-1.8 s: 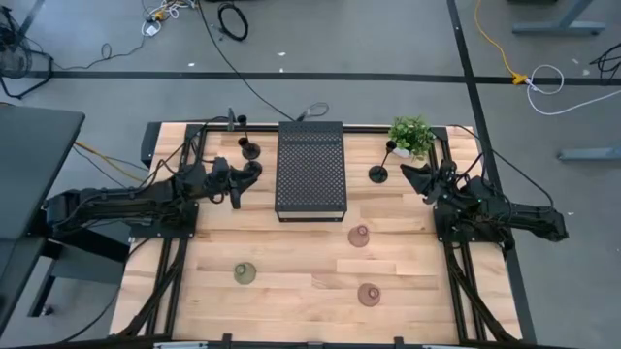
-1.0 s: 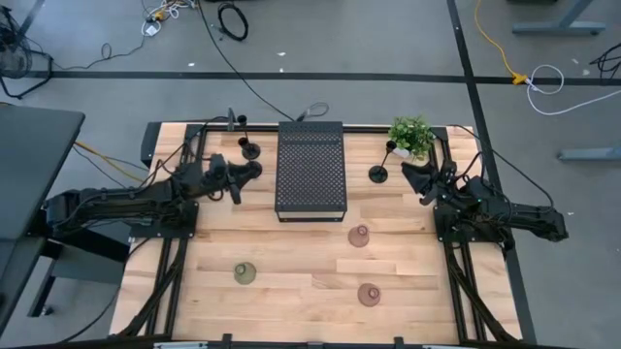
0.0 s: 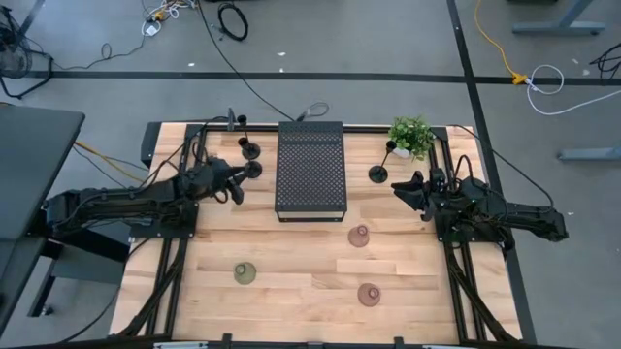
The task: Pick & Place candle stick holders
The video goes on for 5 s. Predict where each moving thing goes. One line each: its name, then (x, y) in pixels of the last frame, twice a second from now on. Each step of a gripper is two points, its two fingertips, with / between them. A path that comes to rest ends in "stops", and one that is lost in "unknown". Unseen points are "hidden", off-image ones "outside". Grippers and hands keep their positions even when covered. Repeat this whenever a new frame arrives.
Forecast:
black metal candlestick holder: (249, 159) (249, 159) (249, 159) (249, 159) (251, 160) (261, 148) (271, 135) (281, 123) (287, 123) stops
robot's left gripper: (245, 169)/(249, 173) (235, 153)/(248, 163) (238, 148)/(252, 157) (244, 147)/(252, 153) (253, 153)/(253, 153) (262, 146)/(262, 146) (263, 117)/(263, 117) (287, 116)/(287, 116) (292, 115)/(292, 115) stops

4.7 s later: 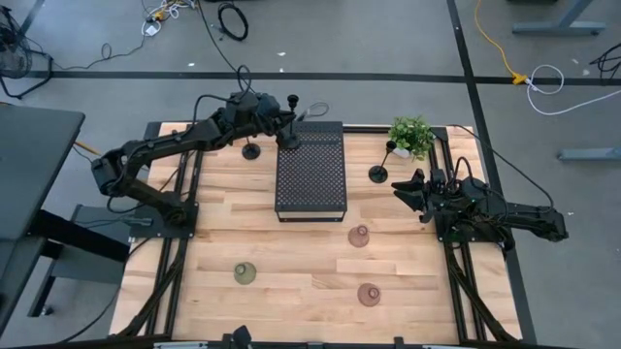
black metal candlestick holder: (247, 139) (247, 139) (247, 139) (247, 139) (247, 139) (247, 139) (247, 139) (247, 138) (246, 137) (246, 141) (254, 158)
robot's left gripper: (295, 116)/(295, 116) (294, 116)/(295, 118) (288, 113)/(293, 120) (255, 136)/(261, 146) (243, 145)/(251, 151) (239, 134)/(250, 140) (237, 124)/(249, 128) (241, 122)/(247, 125) (245, 124)/(246, 124) (244, 122)/(245, 122) (252, 147)/(252, 148)

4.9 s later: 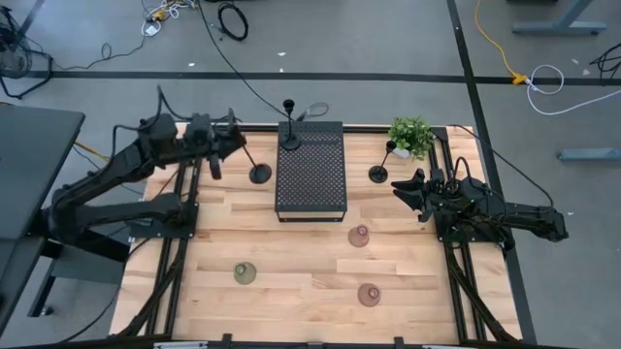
black metal candlestick holder: (248, 156) (277, 167) (286, 157) (289, 154) (290, 153) (290, 152) (289, 147) (287, 148) (288, 151) stops
robot's left gripper: (248, 140)/(248, 141) (277, 153)/(277, 155) (289, 145)/(289, 146) (295, 141)/(295, 142) (296, 142)/(296, 143) (295, 139)/(296, 144) (292, 138)/(293, 140) (289, 139)/(290, 141) (289, 142)/(290, 144) stops

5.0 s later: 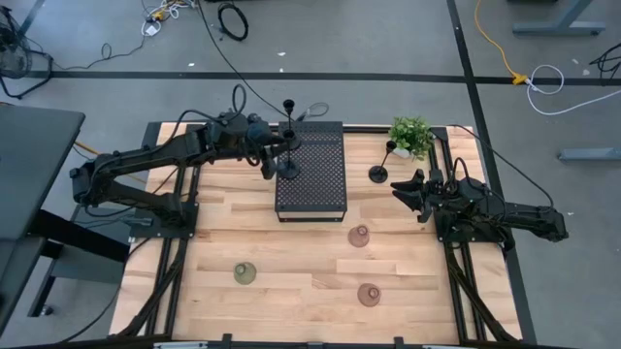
black metal candlestick holder: (382, 163) (382, 163) (382, 163) (382, 163) (382, 163) (382, 163) (381, 163) (373, 165) (363, 174) (325, 192) (303, 196)
robot's left gripper: (287, 142)/(289, 148) (278, 144)/(281, 153) (256, 159)/(259, 169) (262, 155)/(265, 165) (263, 154)/(266, 164) (264, 154)/(266, 163) (264, 154)/(266, 163) (265, 157)/(267, 166) (267, 162)/(269, 172) (276, 169)/(275, 180) (290, 185)/(288, 196)
robot's right gripper: (391, 191)/(390, 185) (391, 192)/(390, 185) (387, 184)/(389, 179) (389, 169)/(395, 164) (387, 162)/(397, 155) (380, 156)/(390, 149) (383, 151)/(384, 151) (374, 153)/(374, 153) (366, 157)/(366, 157) (319, 187)/(319, 187) (297, 189)/(297, 189)

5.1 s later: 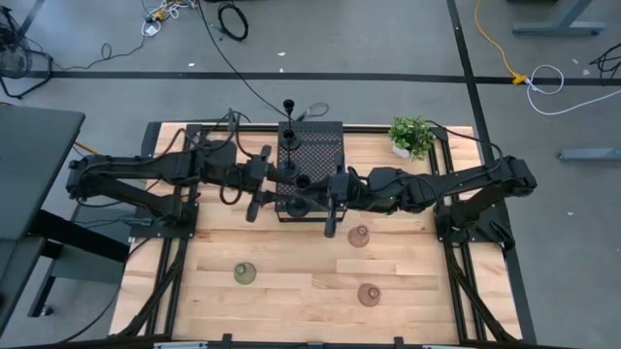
black metal candlestick holder: (300, 196) (301, 195) (302, 194) (296, 190) (287, 186) stops
robot's left gripper: (295, 186)/(293, 197) (309, 187)/(307, 198) (309, 191)/(309, 191) (305, 190)/(305, 190) (290, 192)/(290, 192) (289, 183)/(289, 183) (295, 183)/(295, 183) (295, 183)/(295, 184) (290, 175)/(292, 184) (273, 190)/(273, 204) (239, 238)/(237, 249)
robot's right gripper: (297, 189)/(297, 189) (297, 190)/(297, 190) (298, 190)/(298, 188) (304, 200)/(306, 188) (318, 186)/(322, 176) (340, 185)/(344, 177) stops

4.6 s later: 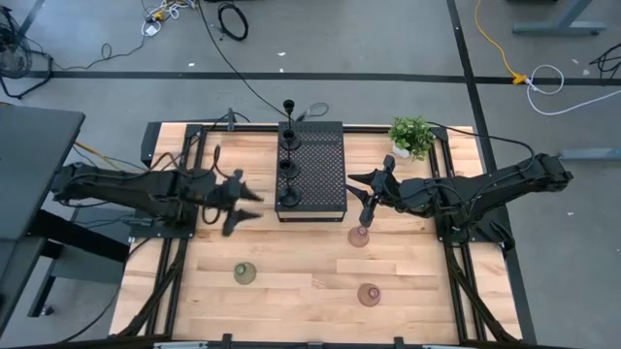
green glass candle holder: (244, 272) (244, 272) (244, 272) (244, 272) (247, 270) (249, 271) (255, 271) (269, 263) (286, 243) (292, 228) (298, 225)
robot's left gripper: (265, 202)/(263, 215) (236, 245)/(233, 255) (228, 259)/(227, 271) (235, 266)/(235, 279) (245, 263)/(247, 276) (251, 265)/(252, 272) (256, 266)/(257, 274) (271, 261)/(271, 270) (289, 238)/(288, 248) (296, 221)/(295, 230) (304, 217)/(303, 226)
robot's right gripper: (345, 185)/(349, 177) (344, 184)/(348, 176) (344, 183)/(347, 175) (344, 182)/(347, 175) (344, 183)/(347, 175) (344, 183)/(347, 175) (344, 183)/(348, 175) (341, 195)/(343, 186) (334, 217)/(334, 208) (322, 229)/(320, 212) (308, 231)/(307, 207)

